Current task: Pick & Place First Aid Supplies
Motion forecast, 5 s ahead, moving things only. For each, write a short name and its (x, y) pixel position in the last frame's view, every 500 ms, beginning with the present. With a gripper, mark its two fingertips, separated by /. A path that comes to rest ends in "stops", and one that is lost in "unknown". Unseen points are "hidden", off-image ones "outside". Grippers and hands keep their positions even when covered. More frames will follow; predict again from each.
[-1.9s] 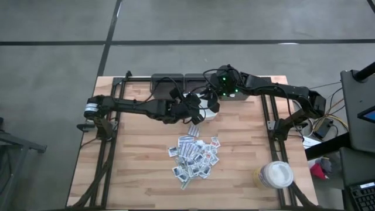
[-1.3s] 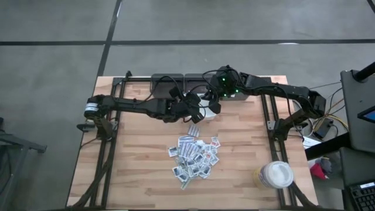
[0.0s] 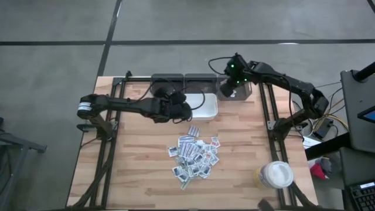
pale green wrapped bandage: (223, 83) hidden hidden hidden hidden hidden hidden (236, 91) stops
robot's left gripper: (178, 95)/(178, 95) (168, 96)/(168, 96) (160, 99)/(160, 99) (160, 100)/(160, 100) (161, 103)/(161, 103) (167, 114)/(167, 114) (170, 131)/(170, 131) (174, 147)/(174, 147) (176, 148)/(176, 148) (174, 146)/(176, 151) (174, 143)/(176, 148)
robot's right gripper: (228, 84)/(228, 84) (235, 85)/(235, 85) (235, 90)/(235, 90) (235, 90)/(235, 90) (237, 94)/(240, 92) (235, 93)/(238, 90) (234, 91)/(235, 88) (234, 94)/(235, 92) (234, 94)/(235, 91) (233, 99)/(233, 97) (240, 107)/(240, 106)

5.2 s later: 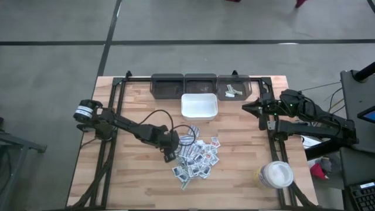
square blue and white packet: hidden hidden hidden hidden hidden (175, 115) hidden hidden hidden (198, 89) (198, 89)
robot's left gripper: (174, 145)/(175, 149) (174, 147)/(175, 152) (173, 147)/(173, 148) (174, 144)/(174, 144) (174, 137)/(174, 137) (174, 108)/(174, 108) (185, 80)/(185, 80) (198, 77)/(198, 77) (197, 82)/(197, 82) (196, 78)/(197, 82) (186, 86)/(188, 91)

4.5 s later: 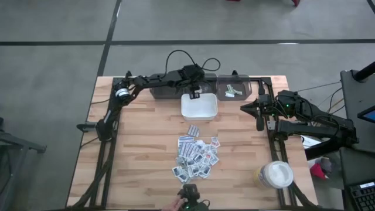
robot's left gripper: (196, 78)/(197, 82) (186, 86)/(188, 91) (186, 127)/(187, 132) (181, 155)/(183, 160) (178, 154)/(180, 158) (178, 153)/(180, 159) (177, 153)/(180, 159) (178, 154)/(181, 160) (177, 155)/(179, 158) (181, 156)/(181, 156) (182, 155)/(182, 155)

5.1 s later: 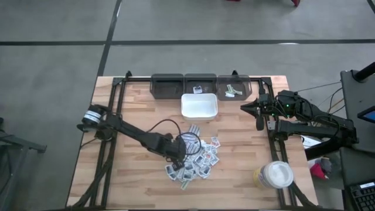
square blue and white packet: (186, 158) (181, 152) (186, 124) (191, 97) (196, 74) (199, 74) (201, 79) (202, 85) (200, 87) stops
robot's left gripper: (181, 154)/(181, 154) (171, 151)/(171, 151) (182, 119)/(182, 119) (193, 83)/(193, 83) (194, 66)/(194, 66) (201, 68)/(201, 68) (200, 78)/(200, 78) (199, 81)/(199, 81) (198, 79)/(200, 81) (191, 85)/(193, 88) (174, 122)/(177, 127)

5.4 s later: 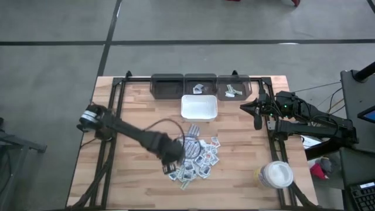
robot's left gripper: (171, 155)/(172, 160) (166, 160)/(168, 165) (168, 164)/(169, 169) (166, 164)/(168, 168) (167, 165)/(167, 165) (166, 160)/(166, 160) (163, 155)/(163, 155) (164, 156)/(164, 156) (163, 155)/(165, 157) (159, 155)/(163, 158) (160, 152)/(164, 155)

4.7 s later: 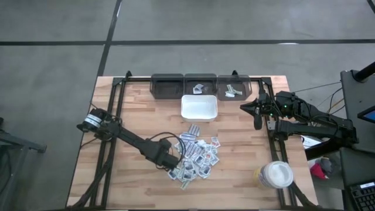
robot's left gripper: (159, 154)/(163, 158) (161, 153)/(165, 156) (162, 154)/(166, 157) (162, 156)/(164, 157) (162, 156)/(162, 156) (154, 149)/(154, 149) (161, 150)/(161, 150) (160, 150)/(164, 153) (160, 150)/(164, 154) (158, 152)/(162, 155) (160, 152)/(161, 153)

